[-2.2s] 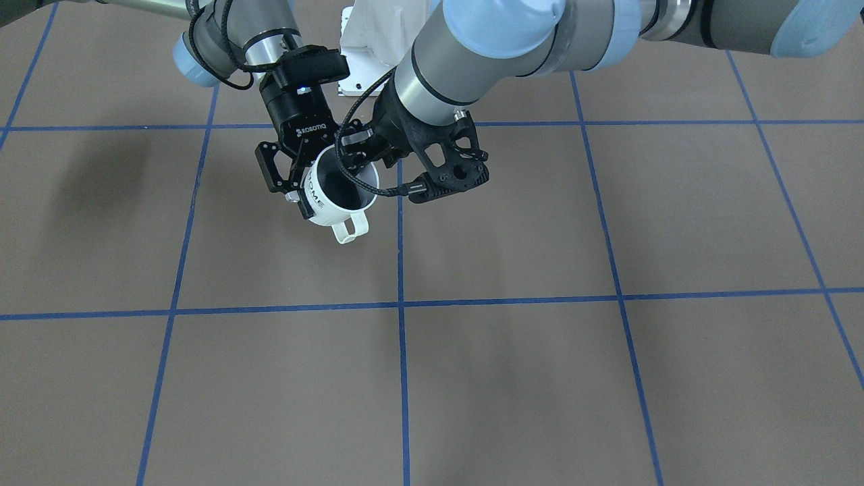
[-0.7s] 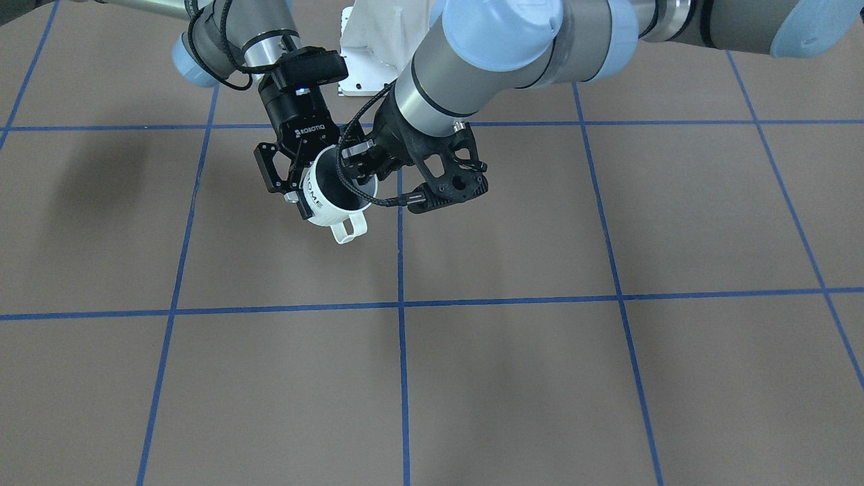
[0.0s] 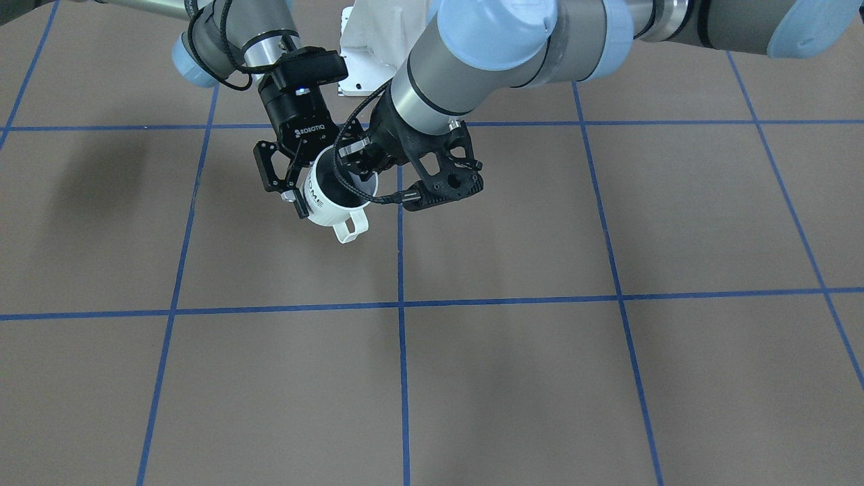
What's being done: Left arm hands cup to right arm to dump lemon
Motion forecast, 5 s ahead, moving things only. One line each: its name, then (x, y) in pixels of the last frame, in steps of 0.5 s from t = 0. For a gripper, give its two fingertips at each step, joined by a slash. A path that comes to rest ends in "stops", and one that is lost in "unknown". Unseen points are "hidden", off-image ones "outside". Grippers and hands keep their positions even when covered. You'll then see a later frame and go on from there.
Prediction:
white mug: (339, 190) (340, 192) (347, 199) (366, 216) (417, 228) (519, 231) (622, 234) (697, 234) (712, 227) (727, 221) (726, 216)
robot's left gripper: (369, 172)/(362, 173) (368, 171)/(364, 172) (375, 184)/(372, 185) (394, 200)/(390, 201) (440, 223)/(437, 224) (561, 253)/(558, 253) (655, 256)/(652, 257) (736, 212)/(733, 212) (747, 186)/(745, 188) (750, 192)/(748, 193) (745, 198)/(744, 200)
robot's right gripper: (363, 198)/(310, 217) (364, 196)/(307, 217) (363, 197)/(305, 217) (361, 198)/(304, 218) (353, 208)/(295, 228) (289, 254)/(222, 281) (188, 278)/(114, 303) (104, 268)/(27, 290) (86, 263)/(11, 282) (83, 260)/(9, 279) (82, 258)/(9, 276)

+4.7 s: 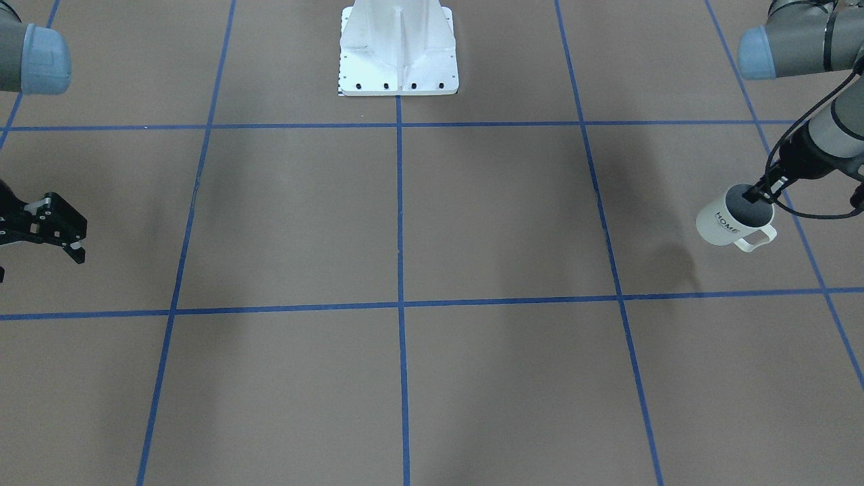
white mug: (734, 217) (719, 214) (705, 211) stops
robot's left gripper: (750, 197)/(748, 199) (732, 195)/(730, 197) (723, 189)/(717, 196) (746, 159)/(717, 186) (856, 149)/(815, 166) outside outside outside outside outside outside
robot's right gripper: (82, 259)/(9, 277) (81, 257)/(8, 275) (80, 256)/(8, 274) (51, 249)/outside outside outside outside outside outside outside outside

